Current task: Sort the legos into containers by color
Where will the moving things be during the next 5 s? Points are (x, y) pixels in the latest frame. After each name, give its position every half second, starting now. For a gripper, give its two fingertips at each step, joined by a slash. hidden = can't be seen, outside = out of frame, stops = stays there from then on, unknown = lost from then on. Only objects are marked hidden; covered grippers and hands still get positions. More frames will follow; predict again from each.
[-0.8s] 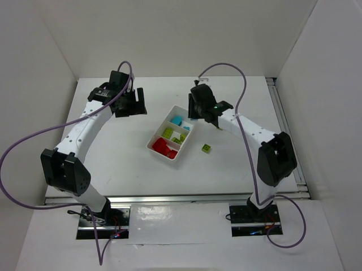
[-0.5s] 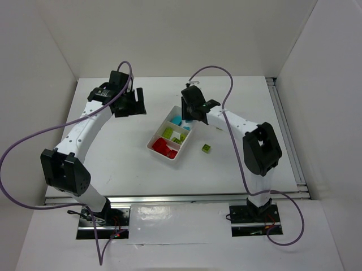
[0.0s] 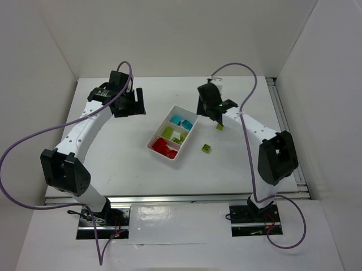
lime green lego brick: (219, 126) (219, 126) hidden hidden hidden (170, 135) stops
robot's right gripper: (201, 110)/(210, 111) (215, 127)/(229, 132) (217, 125)/(224, 127) (205, 117)/(212, 118) (175, 129)/(181, 128) (172, 125)/(181, 124) (201, 136)/(217, 138) (199, 148)/(213, 151) (204, 144)/(211, 146) (178, 120)/(185, 120) (168, 126)/(182, 125)

